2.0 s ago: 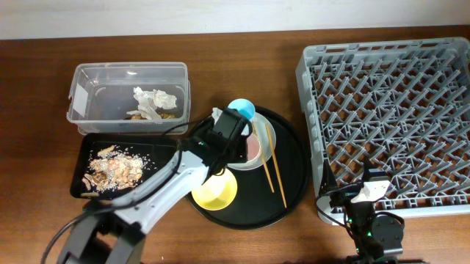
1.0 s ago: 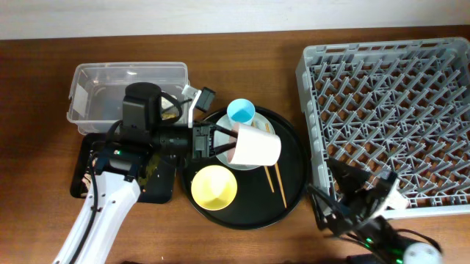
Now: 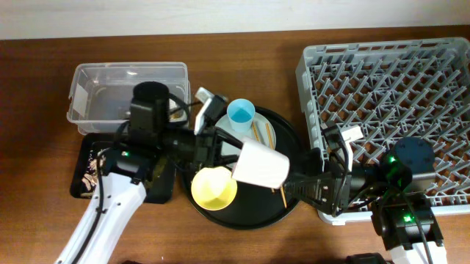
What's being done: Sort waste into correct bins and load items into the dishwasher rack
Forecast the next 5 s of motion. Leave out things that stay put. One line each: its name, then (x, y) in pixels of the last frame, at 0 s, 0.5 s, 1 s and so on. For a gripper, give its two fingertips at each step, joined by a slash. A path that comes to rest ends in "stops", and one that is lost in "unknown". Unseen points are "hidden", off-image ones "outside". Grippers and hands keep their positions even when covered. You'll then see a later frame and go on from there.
pink cup: (261, 165) (266, 166) (271, 166) (270, 159) (273, 146) (305, 121) (342, 98) (335, 84) (328, 70) (329, 74) (332, 76)
robot's left gripper: (254, 155)/(254, 155) (267, 160)/(267, 160) (266, 160)/(266, 160) (262, 158)/(264, 160) (244, 146)/(258, 150) (217, 146)/(245, 148) stops
robot's right gripper: (288, 186)/(283, 165) (274, 187)/(272, 169) (268, 181)/(267, 166) (266, 172)/(267, 158) (266, 162)/(270, 153) (296, 138)/(310, 140) (335, 95)/(357, 95) (325, 74)/(344, 73) (320, 82)/(339, 81) (328, 87)/(346, 87) (325, 88)/(344, 87)

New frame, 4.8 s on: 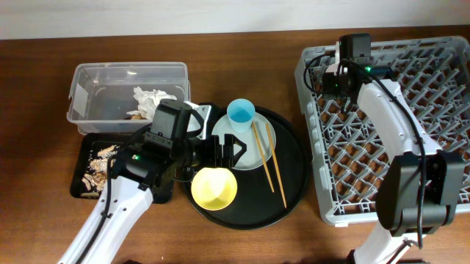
pink cup: (333, 76) (331, 76) hidden (324, 84) stops
robot's left gripper: (214, 146)/(245, 147) (214, 146)/(245, 147) (214, 146)/(245, 147) (214, 146)/(245, 147) (214, 146)/(245, 147) (214, 146)/(245, 147) (214, 146)/(245, 147) (214, 140)/(246, 142) (213, 124)/(222, 122) (215, 115)/(230, 113) (218, 116)/(231, 113)
robot's right gripper: (327, 88)/(345, 87) (320, 88)/(347, 87) (322, 86)/(347, 85) (315, 113)/(325, 113) (314, 121)/(320, 121) (314, 117)/(316, 117) (303, 117)/(317, 116) (305, 101)/(341, 98) stops

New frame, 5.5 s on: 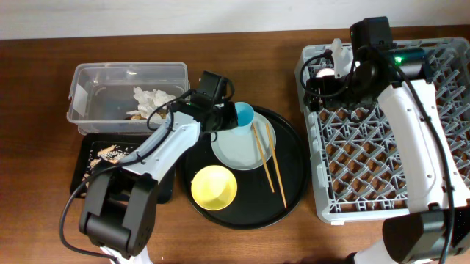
blue cup: (241, 117) (241, 112) (240, 107) (252, 119) (248, 121) (250, 128) (266, 143) (271, 148) (270, 144) (273, 140) (282, 132)
robot's left gripper: (225, 117)/(232, 116) (228, 117)/(228, 117) (224, 105)/(224, 105) (241, 118)/(241, 118) (233, 119)/(233, 119) (239, 119)/(239, 119) (260, 134)/(260, 134) (267, 138)/(267, 138) (266, 138)/(266, 138) (264, 140)/(264, 141) (245, 130)/(261, 141)
robot's right gripper: (305, 101)/(341, 98) (305, 101)/(341, 98) (305, 101)/(341, 98) (305, 101)/(341, 98) (295, 107)/(317, 106) (295, 151)/(307, 125) (280, 166)/(288, 136) (270, 173)/(274, 152) (270, 169)/(274, 151) (275, 158)/(280, 141) (280, 149)/(288, 133)

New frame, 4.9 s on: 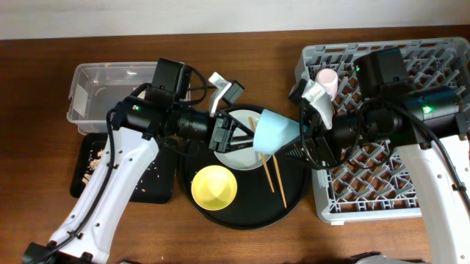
blue cup: (277, 133) (301, 127) (326, 122) (345, 117) (341, 115) (339, 117) (338, 120) (334, 120) stops
robot's left gripper: (254, 135)/(262, 142) (227, 123)/(253, 136) (215, 120)/(245, 132) (215, 120)/(245, 132) (215, 120)/(245, 132) (215, 120)/(245, 132) (215, 120)/(245, 132) (215, 120)/(245, 132) (215, 120)/(245, 132) (200, 108)/(231, 119) (117, 108)/(152, 103)
robot's right gripper: (278, 152)/(285, 136) (318, 126)/(339, 119) (325, 122)/(345, 118) (332, 118)/(352, 116) (329, 117)/(348, 114) (332, 119)/(351, 117) (328, 122)/(348, 121) (325, 123)/(352, 122) (313, 126)/(342, 127) (267, 152)/(297, 145) (257, 173)/(265, 169)

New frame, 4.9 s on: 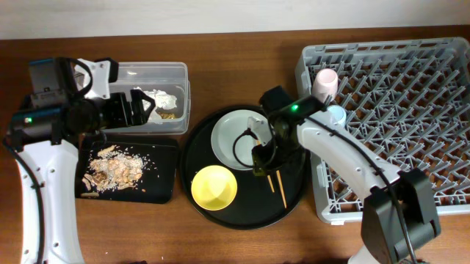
wooden chopstick: (262, 155) (262, 155) (262, 155) (262, 155) (255, 145) (288, 115) (356, 100) (368, 104) (363, 133) stops
robot's right gripper: (255, 174)/(264, 170) (258, 172)/(268, 169) (262, 178)/(271, 175) (265, 179)/(270, 177) (267, 180)/(267, 180) (309, 140)/(310, 140) (361, 126)/(362, 126) (370, 131)/(373, 130) (342, 135)/(373, 135) (309, 152)/(309, 152) (274, 172)/(279, 171)

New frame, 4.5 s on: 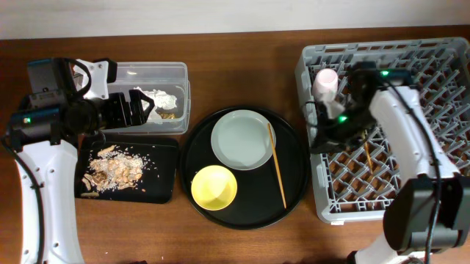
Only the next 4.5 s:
wooden chopstick: (277, 165) (277, 165) (277, 165) (277, 165) (280, 160) (297, 137) (342, 119) (367, 118) (363, 121) (359, 126)
robot's right gripper: (309, 152)/(309, 152) (274, 172)/(279, 171) (272, 169)/(284, 166) (271, 172)/(283, 169) (278, 174)/(281, 173) (281, 160)/(281, 160) (343, 126)/(343, 126) (372, 119)/(373, 119) (367, 123)/(373, 122) (353, 124)/(362, 124)

